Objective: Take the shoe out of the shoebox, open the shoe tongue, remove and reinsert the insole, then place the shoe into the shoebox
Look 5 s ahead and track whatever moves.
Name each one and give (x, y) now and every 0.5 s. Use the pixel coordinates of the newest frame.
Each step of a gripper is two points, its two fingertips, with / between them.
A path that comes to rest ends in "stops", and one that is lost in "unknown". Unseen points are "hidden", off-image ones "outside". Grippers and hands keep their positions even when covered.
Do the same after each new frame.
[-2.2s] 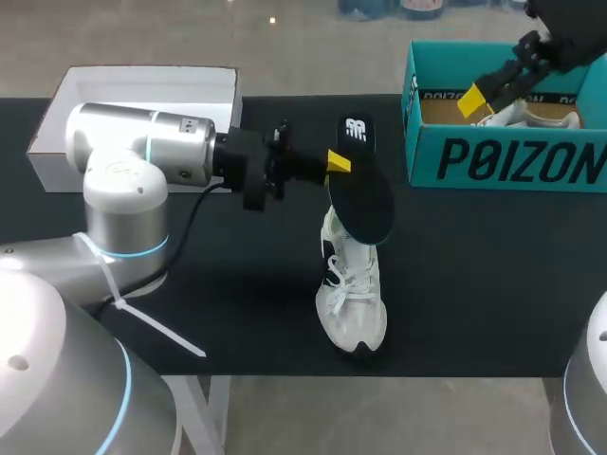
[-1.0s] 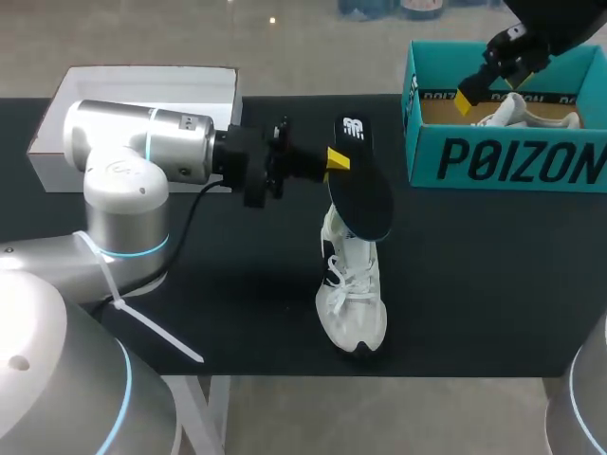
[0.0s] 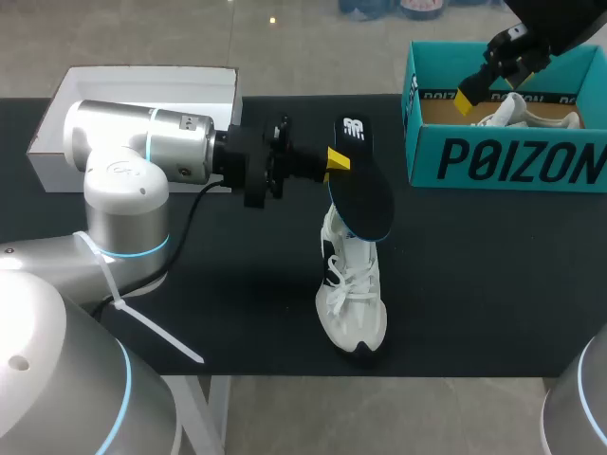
black and blue insole: (359, 182) (351, 176) (345, 167) (340, 158) (337, 153) (333, 140) (334, 133) (343, 128) stops
robot's left gripper: (348, 167)/(348, 169) (339, 169)/(339, 171) (333, 161)/(333, 164) (326, 158)/(326, 161) (325, 160)/(325, 162) (323, 150)/(323, 151) (324, 143)/(323, 144) (332, 130)/(332, 130) (335, 128)/(335, 128) stops

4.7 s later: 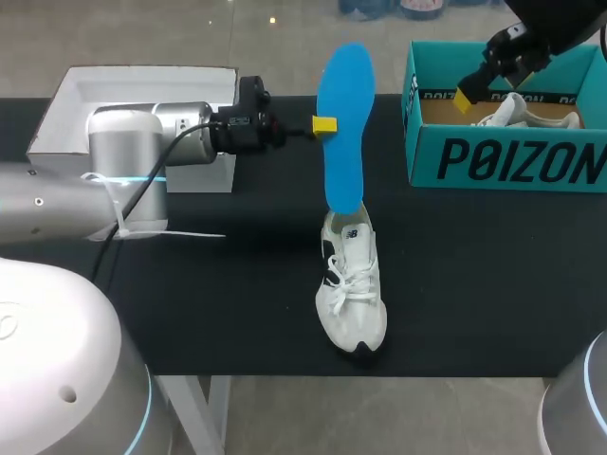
black and blue insole: (345, 123) (345, 124) (345, 124) (345, 124) (347, 124) (348, 122) (349, 122) (349, 122) (352, 122) (351, 137) (349, 150)
robot's left gripper: (336, 126)/(336, 126) (336, 126)/(336, 125) (336, 126)/(336, 125) (336, 126)/(336, 125) (337, 127)/(337, 127) (339, 134)/(339, 134) (335, 137)/(335, 138) (337, 132)/(337, 133) (338, 132)/(338, 133) (340, 151)/(340, 153) (334, 151)/(334, 154)
robot's right gripper: (461, 108)/(506, 85) (459, 115)/(510, 102) (430, 116)/(480, 100) stops

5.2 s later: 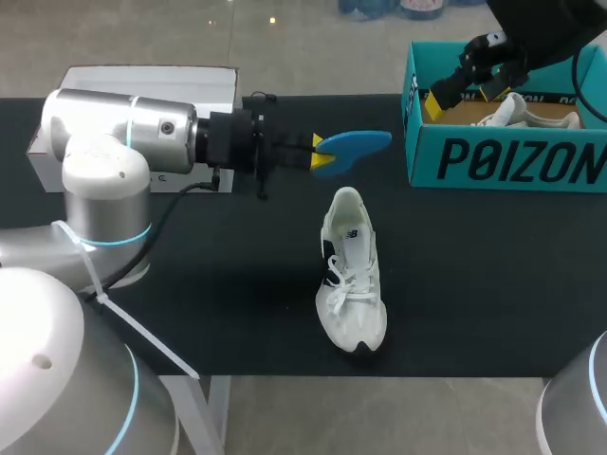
black and blue insole: (348, 152) (347, 153) (350, 163) (342, 172) (335, 180) (327, 189) (321, 179) (314, 170) (310, 164) stops
robot's left gripper: (334, 154)/(334, 157) (334, 155)/(333, 157) (334, 159)/(334, 162) (321, 166)/(321, 169) (318, 166)/(318, 169) (318, 176)/(318, 179) (311, 187)/(311, 189) (301, 163)/(301, 164) (301, 155)/(301, 156) stops

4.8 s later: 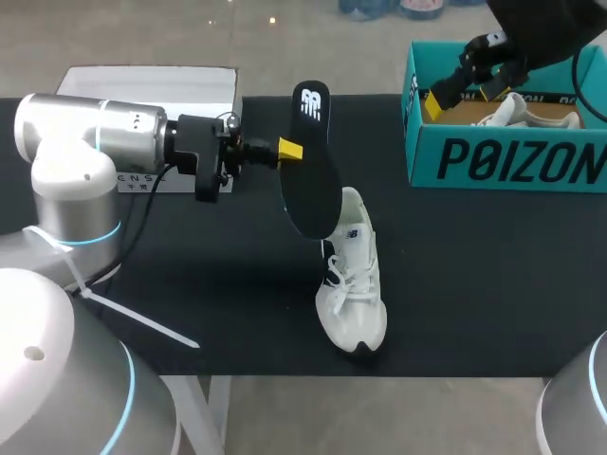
robot's right gripper: (431, 114)/(480, 98) (432, 109)/(481, 96) (459, 134)/(487, 135) (451, 150)/(458, 163) (421, 156)/(424, 168) (378, 161)/(383, 171) (340, 161)/(347, 169) (318, 154)/(325, 162) (315, 155)/(322, 163) (313, 162)/(316, 164) (313, 163)/(314, 164)

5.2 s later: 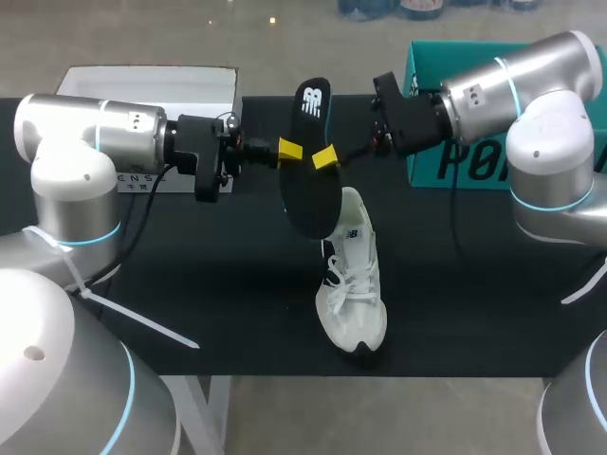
robot's left gripper: (301, 155)/(301, 156) (301, 155)/(301, 156) (301, 155)/(301, 156) (300, 140)/(294, 162) (268, 142)/(257, 177) (242, 151)/(232, 188) (230, 150)/(220, 188) (230, 150)/(221, 188) (222, 143)/(210, 193) (224, 159)/(203, 211) (225, 158)/(200, 208)

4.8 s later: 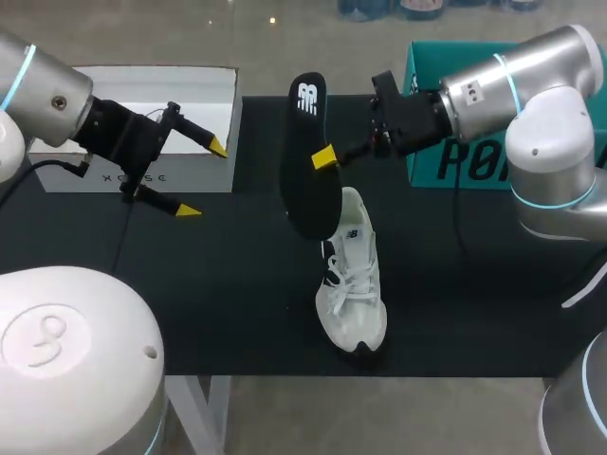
black and blue insole: (309, 161) (322, 154) (335, 148) (349, 141) (348, 153) (348, 168) (346, 191) (347, 201) (347, 210) stops
robot's right gripper: (313, 164)/(314, 164) (313, 164)/(314, 164) (329, 152)/(330, 152) (352, 146)/(353, 147) (353, 160)/(354, 160) (352, 175)/(353, 175) (350, 198)/(350, 198) (352, 221)/(353, 221) (346, 225)/(347, 225) (344, 213)/(351, 212) (354, 200)/(354, 199)

